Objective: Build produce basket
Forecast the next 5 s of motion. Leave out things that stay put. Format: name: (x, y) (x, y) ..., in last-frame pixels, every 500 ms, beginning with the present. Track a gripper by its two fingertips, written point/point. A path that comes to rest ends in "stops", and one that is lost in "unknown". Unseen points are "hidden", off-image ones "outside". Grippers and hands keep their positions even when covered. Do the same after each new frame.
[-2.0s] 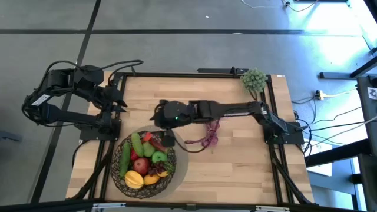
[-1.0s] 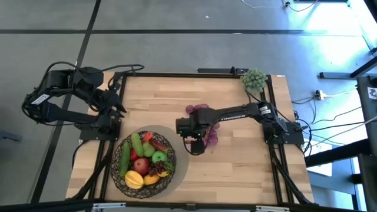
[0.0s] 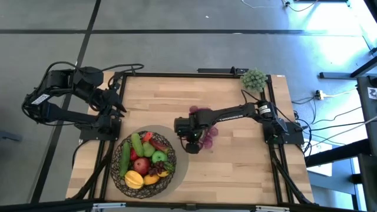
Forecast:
purple garlic string: (204, 127) (200, 121) (189, 120) (184, 116) (180, 113) (175, 109) (175, 109) (175, 108) (173, 115) (167, 123) (161, 134)
robot's left gripper: (127, 112)/(125, 116) (127, 112)/(125, 116) (127, 112)/(125, 116) (137, 107)/(135, 111) (150, 109)/(148, 112) (157, 112)/(155, 116) (159, 110)/(158, 114) (164, 111)/(163, 115) (165, 115)/(164, 115) (161, 115)/(161, 115) (153, 120)/(153, 120)
robot's right gripper: (191, 142)/(191, 141) (187, 122)/(187, 122) (178, 122)/(178, 122) (166, 125)/(166, 124) (165, 117)/(165, 116) (165, 116)/(165, 115) (165, 114)/(166, 113) (166, 114)/(166, 113) (165, 118)/(165, 115) (162, 123)/(163, 119) (163, 122)/(164, 116)

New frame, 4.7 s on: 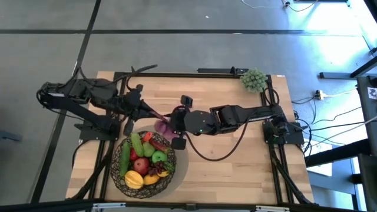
purple garlic string: (164, 127) (159, 140) (153, 153) (141, 174) (133, 186) (132, 194) (131, 188) (135, 186) (136, 181) (136, 179) (135, 178)
robot's left gripper: (158, 116)/(158, 116) (149, 127)/(149, 127) (135, 147)/(135, 147) (119, 164)/(119, 164) (115, 181)/(115, 181) (108, 188)/(108, 188) (109, 185)/(109, 185) (114, 182)/(114, 182) (129, 173)/(129, 174) (134, 159)/(134, 159) (135, 155)/(135, 155)

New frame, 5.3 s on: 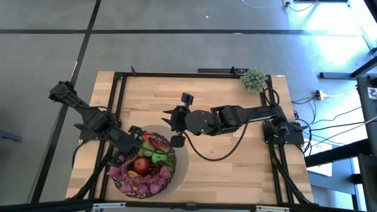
robot's left gripper: (136, 154)/(135, 155) (137, 153)/(134, 157) (134, 151)/(132, 155) (132, 145)/(131, 148) (130, 144)/(129, 148) (125, 139)/(124, 143) (126, 127)/(124, 132) (127, 117)/(126, 118) (118, 106)/(118, 106) (114, 101)/(114, 101) (123, 108)/(123, 108)
robot's right gripper: (162, 118)/(164, 112) (163, 118)/(164, 112) (163, 118)/(164, 112) (163, 118)/(164, 112) (163, 118)/(164, 112) (165, 117)/(167, 111) (196, 111)/(196, 108) (228, 104)/(228, 104) (255, 97)/(255, 97) (261, 102)/(261, 102) (263, 107)/(263, 107)

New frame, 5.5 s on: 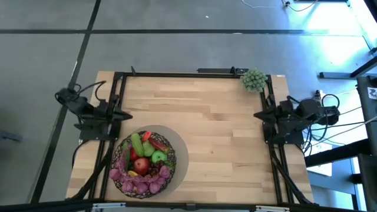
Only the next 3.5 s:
robot's left gripper: (132, 117)/(132, 117) (140, 131)/(140, 131) (143, 141)/(143, 141) stops
robot's right gripper: (254, 115)/(254, 115) (241, 123)/(241, 123) (238, 128)/(238, 128) stops

